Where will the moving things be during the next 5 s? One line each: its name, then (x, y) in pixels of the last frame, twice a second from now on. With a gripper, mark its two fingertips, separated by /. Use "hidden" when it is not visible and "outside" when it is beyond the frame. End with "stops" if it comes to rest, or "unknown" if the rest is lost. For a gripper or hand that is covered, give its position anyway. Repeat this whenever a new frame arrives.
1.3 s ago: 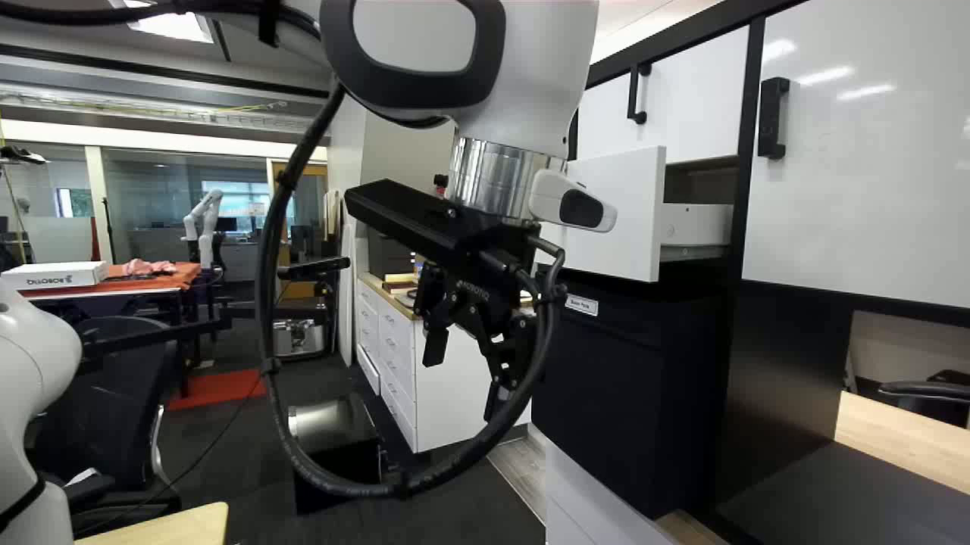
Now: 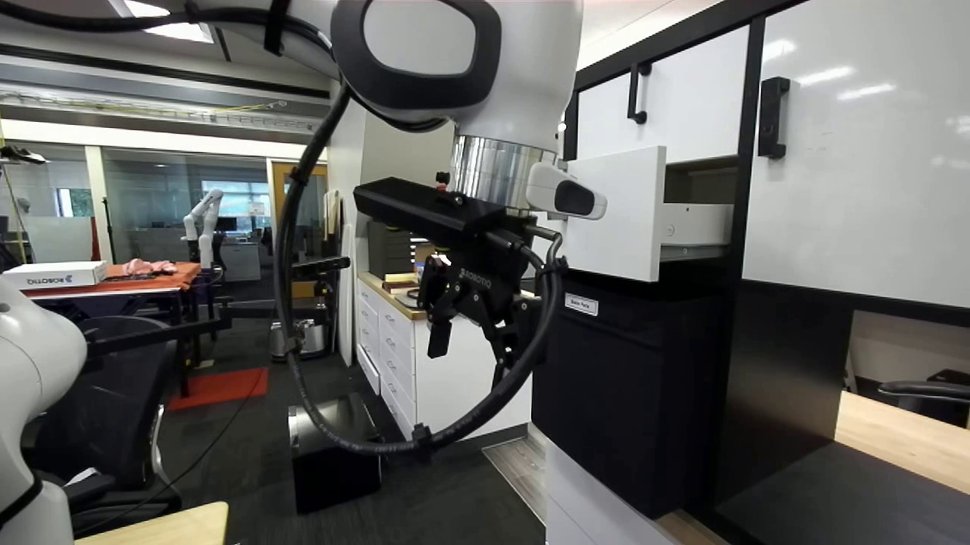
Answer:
black robot gripper: (435, 357)/(502, 398) (462, 323)/(519, 353) (478, 287)/(526, 302) (494, 259)/(538, 267) (508, 232)/(549, 234) (507, 211)/(546, 210) (508, 199)/(546, 195) (524, 210)/(562, 206) (538, 215)/(569, 212) (549, 216)/(573, 213) (561, 216)/(578, 214)

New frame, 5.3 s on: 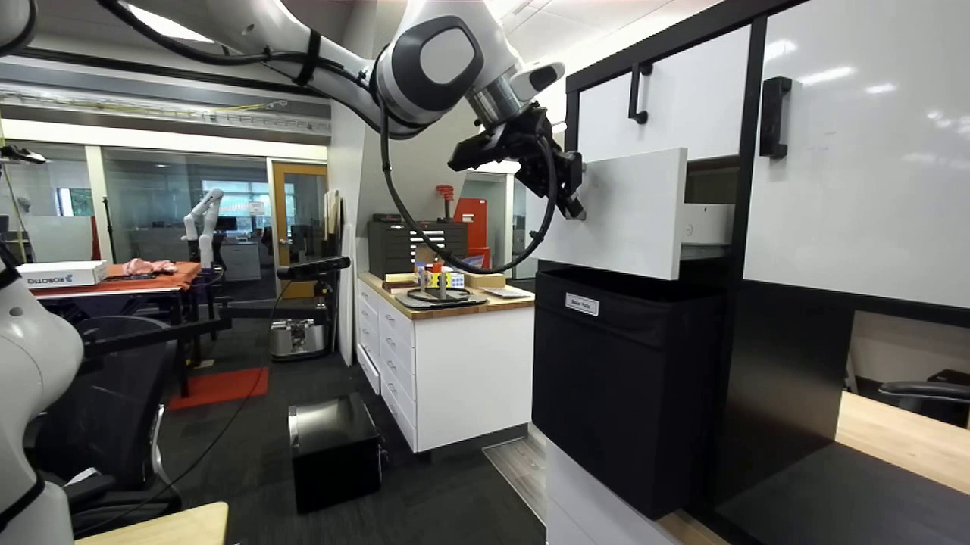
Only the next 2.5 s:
white drawer with handle: (626, 213) (644, 214) (659, 215) stops
black robot gripper: (568, 216)/(580, 215) (598, 217)/(610, 217) (623, 220)/(637, 221) (612, 234)/(637, 232) (587, 230)/(634, 223) (562, 226)/(614, 216)

